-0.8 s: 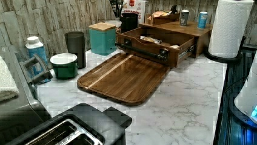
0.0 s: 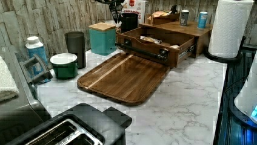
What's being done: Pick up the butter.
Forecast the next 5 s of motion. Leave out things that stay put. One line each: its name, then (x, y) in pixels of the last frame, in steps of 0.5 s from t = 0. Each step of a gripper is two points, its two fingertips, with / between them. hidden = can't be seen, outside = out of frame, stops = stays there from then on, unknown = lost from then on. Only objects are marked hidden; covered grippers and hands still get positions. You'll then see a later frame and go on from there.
small white butter packet: (172, 48) (172, 48) (172, 48) (172, 48) (172, 48) (172, 48) (172, 48) (172, 48) (172, 48) (172, 48) (165, 39)
black robot gripper: (115, 23)/(119, 23) (124, 35)/(128, 36) (138, 26)/(141, 27) (149, 16)/(156, 16) (154, 21)/(163, 23) (159, 31)/(169, 34) (164, 43)/(174, 46) (166, 48)/(176, 51) (166, 48)/(174, 51) (168, 48)/(172, 50) (164, 40)/(167, 41)

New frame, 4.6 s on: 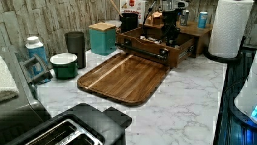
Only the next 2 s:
small white butter packet: (172, 48) (164, 37) (155, 26) (143, 14) (128, 2)
black robot gripper: (168, 48)/(172, 50) (162, 37)/(166, 39) (157, 26)/(160, 28) (146, 15)/(149, 16) (130, 3)/(133, 4)

